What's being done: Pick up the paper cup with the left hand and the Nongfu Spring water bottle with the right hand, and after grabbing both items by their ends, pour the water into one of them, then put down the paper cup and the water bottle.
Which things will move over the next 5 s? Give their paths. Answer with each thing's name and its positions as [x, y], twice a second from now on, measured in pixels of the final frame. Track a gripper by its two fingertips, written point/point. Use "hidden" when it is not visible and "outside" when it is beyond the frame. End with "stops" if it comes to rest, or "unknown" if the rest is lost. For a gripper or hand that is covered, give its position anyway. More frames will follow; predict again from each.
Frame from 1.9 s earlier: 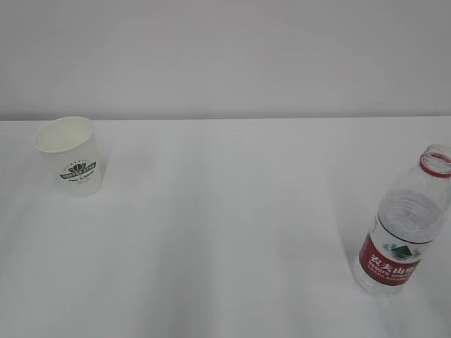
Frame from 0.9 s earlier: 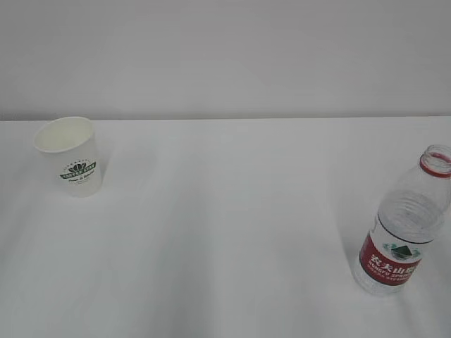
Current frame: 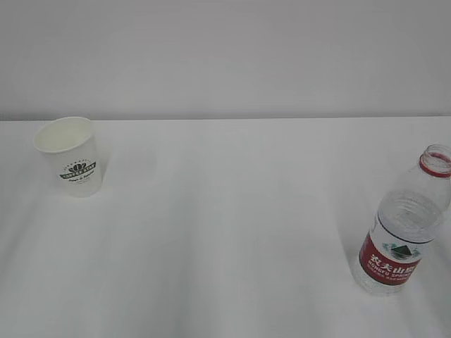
robot's left gripper: outside outside outside outside outside/[2, 215] outside/[2, 210] outside/[1, 210] outside/[0, 209] outside stops
robot's right gripper: outside outside [447, 166]/outside [437, 215]/outside [438, 222]/outside [419, 243]/outside [404, 259]/[440, 249] [399, 262]/[439, 250] [395, 270]/[439, 256] [384, 272]/[427, 261] [374, 265]/[415, 258]

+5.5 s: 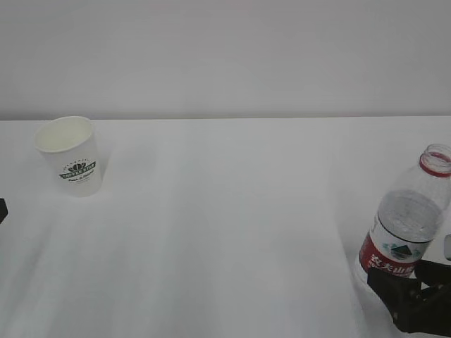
clear water bottle with red label: [403, 223] [403, 223] [397, 216] [392, 207] [391, 204] [392, 204] [389, 206] [391, 193] [394, 180] [397, 169] [396, 166]
robot's left gripper: outside/[1, 201] outside/[2, 198] outside/[2, 198] outside/[1, 196] outside/[1, 195] outside/[2, 194] outside/[2, 194] outside/[2, 194] outside/[5, 195] outside/[13, 208] outside/[25, 208]
robot's right gripper: [373, 280]/[414, 273] [369, 272]/[409, 264] [362, 254]/[401, 246] [359, 241]/[398, 233] [356, 227]/[394, 218] [358, 226]/[391, 218] [355, 234]/[384, 225] [361, 225]/[391, 215] [361, 211]/[392, 202] [358, 193]/[388, 185] [356, 187]/[386, 179]

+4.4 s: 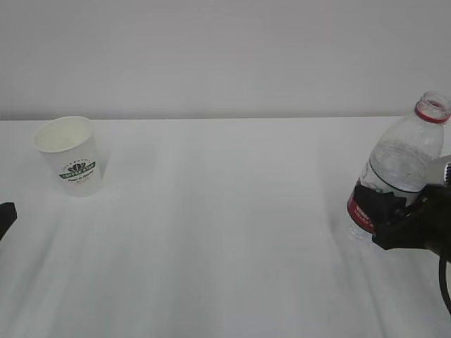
robot's left gripper: outside/[11, 205] outside/[22, 204] outside/[41, 218] [17, 204]/[61, 209] [34, 194]/[76, 198] [39, 178]/[80, 182] [51, 189]/[90, 192] [58, 180]/[95, 182] [60, 185]/[96, 187] [65, 175]/[100, 176] [70, 169]/[105, 170]
robot's right gripper: [358, 194]/[388, 187] [356, 188]/[386, 180] stops

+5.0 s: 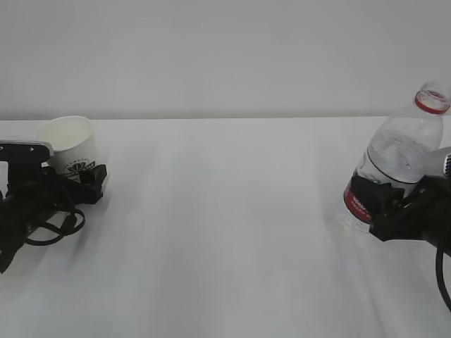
white paper cup: [72, 156] [69, 154] [80, 144] [90, 141] [111, 162] [132, 174] [159, 189] [199, 216] [221, 233] [240, 234] [248, 236]
clear water bottle with red label: [394, 161] [394, 161] [394, 161] [394, 161] [393, 161] [387, 164] [382, 168] [370, 174] [351, 164] [335, 144] [314, 127]
robot's left gripper: [70, 169]/[105, 170] [68, 168]/[100, 169] [83, 159]/[112, 162] [94, 157]/[122, 164] [120, 176]/[144, 187] [142, 193]/[160, 210] [172, 200]/[188, 224] [210, 225]/[224, 257] [234, 246]/[246, 285] [251, 244]/[264, 285] [259, 245]/[272, 288]
robot's right gripper: [355, 185]/[385, 178] [355, 185]/[385, 178] [355, 185]/[385, 178] [355, 185]/[385, 178] [355, 185]/[385, 178] [351, 190]/[380, 181] [345, 193]/[374, 183] [337, 203]/[364, 190] [320, 195]/[344, 180] [305, 174]/[327, 156] [292, 158]/[312, 138]

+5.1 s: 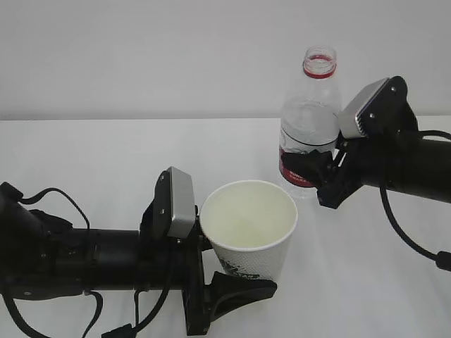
white paper cup: [249, 236] [250, 237] [250, 237] [255, 243] [259, 243] [260, 244] [260, 245] [261, 248] [261, 253] stops
clear water bottle with red label: [310, 125] [300, 117] [295, 112] [293, 113] stops
robot's left gripper: [259, 245]/[272, 288] [260, 246]/[273, 289] [260, 247]/[273, 290] [262, 249]/[274, 292] [270, 255]/[282, 300] [269, 251]/[281, 295] [269, 251]/[282, 296] [270, 255]/[282, 302] [271, 258]/[282, 305] [272, 264]/[282, 311] [270, 256]/[282, 302]
robot's right gripper: [287, 158]/[306, 137] [280, 153]/[298, 128] [278, 148]/[294, 119] [278, 146]/[292, 115] [276, 145]/[290, 112] [277, 142]/[289, 107] [277, 140]/[289, 104] [278, 132]/[290, 95] [278, 126]/[289, 88] [280, 124]/[291, 86] [284, 119]/[293, 81]

